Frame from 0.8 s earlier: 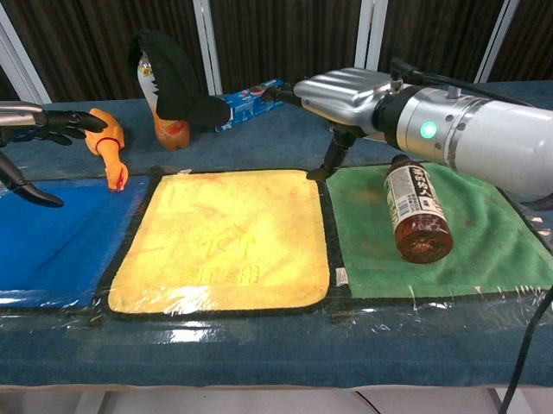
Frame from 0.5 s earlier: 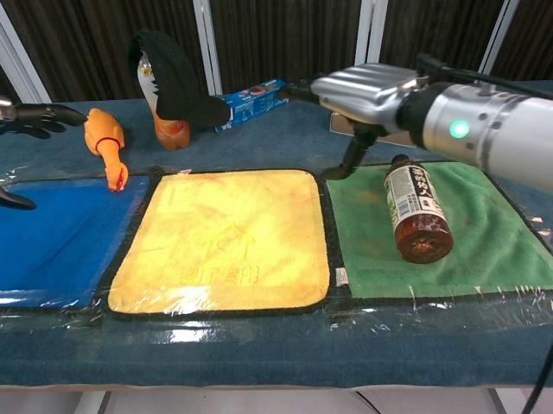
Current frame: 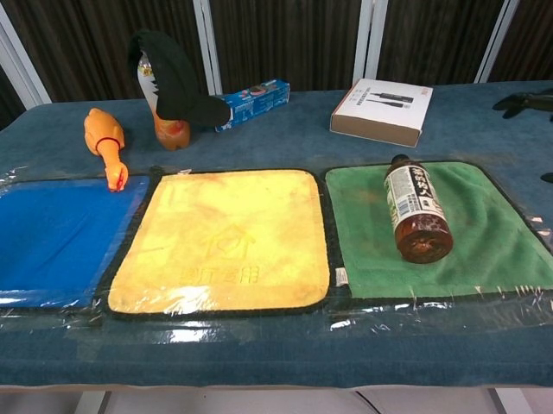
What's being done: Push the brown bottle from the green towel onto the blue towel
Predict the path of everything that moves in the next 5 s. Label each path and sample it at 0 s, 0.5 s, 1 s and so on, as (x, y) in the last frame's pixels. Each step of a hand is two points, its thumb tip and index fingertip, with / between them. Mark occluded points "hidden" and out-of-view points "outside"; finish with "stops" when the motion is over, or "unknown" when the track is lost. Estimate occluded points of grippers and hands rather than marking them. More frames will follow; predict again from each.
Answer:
brown tea bottle: (416, 210) (416, 210) (416, 210) (406, 210) (386, 210) (367, 213) (361, 222) (365, 221) (337, 229) (308, 238) (298, 240)
right robot hand: (542, 178)/(493, 108) (535, 185)/(501, 136) (481, 195)/(447, 164) (458, 186)/(429, 160) (425, 176)/(404, 154) (390, 175)/(374, 152) (379, 181)/(361, 155) (423, 213)/(393, 183) (387, 206)/(357, 182) (374, 231)/(335, 194) (394, 278)/(350, 242)

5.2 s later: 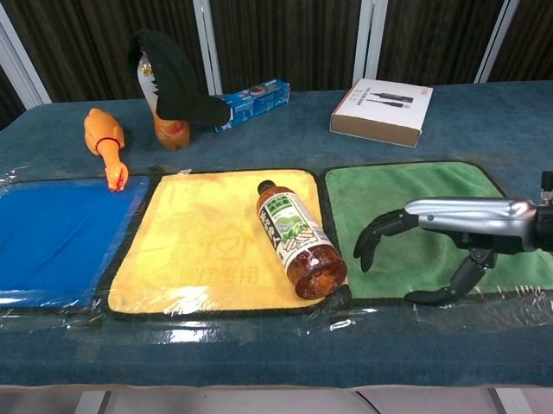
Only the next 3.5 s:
brown tea bottle: (300, 240) (276, 246) (224, 257) (167, 268) (106, 279) (33, 297) (15, 299) (17, 299)
right robot hand: (406, 297)/(364, 268) (359, 301)/(318, 270) (299, 307)/(258, 270) (236, 318)/(198, 281) (175, 327)/(142, 287) (117, 329)/(84, 273) (130, 301)/(98, 248) outside

